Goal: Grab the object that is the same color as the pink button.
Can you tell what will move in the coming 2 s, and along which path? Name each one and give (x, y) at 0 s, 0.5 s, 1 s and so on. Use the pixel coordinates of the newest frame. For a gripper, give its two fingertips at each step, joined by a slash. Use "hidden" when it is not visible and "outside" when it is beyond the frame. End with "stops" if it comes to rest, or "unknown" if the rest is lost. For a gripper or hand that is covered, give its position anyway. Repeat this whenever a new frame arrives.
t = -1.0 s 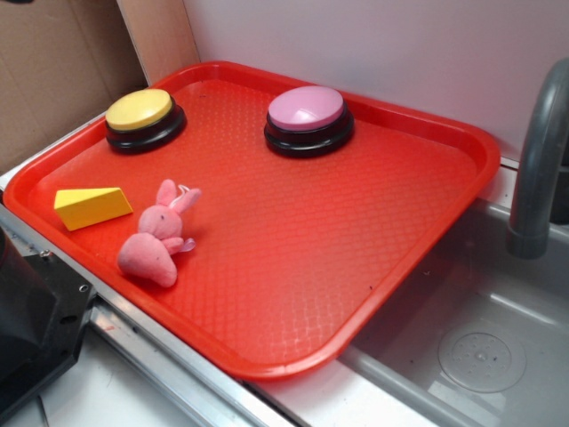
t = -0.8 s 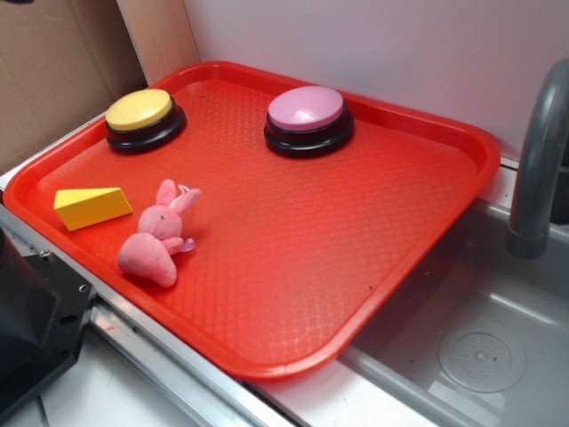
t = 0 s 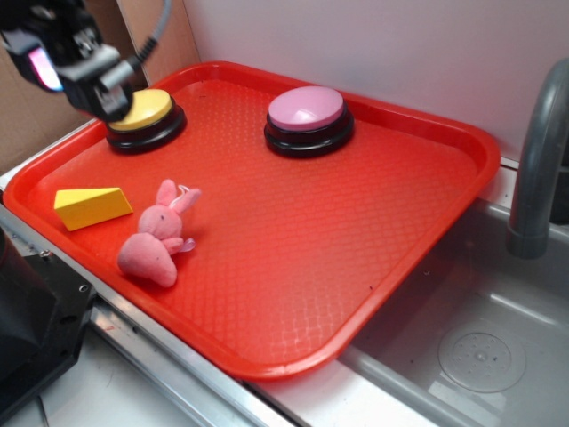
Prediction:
pink plush bunny: (157, 237) (157, 237) (157, 237) (156, 231) (164, 217)
robot's right gripper: (73, 101)/(119, 121) (126, 205)/(173, 232) (127, 253)/(173, 282) (139, 268)/(176, 288) (148, 225)/(186, 237)

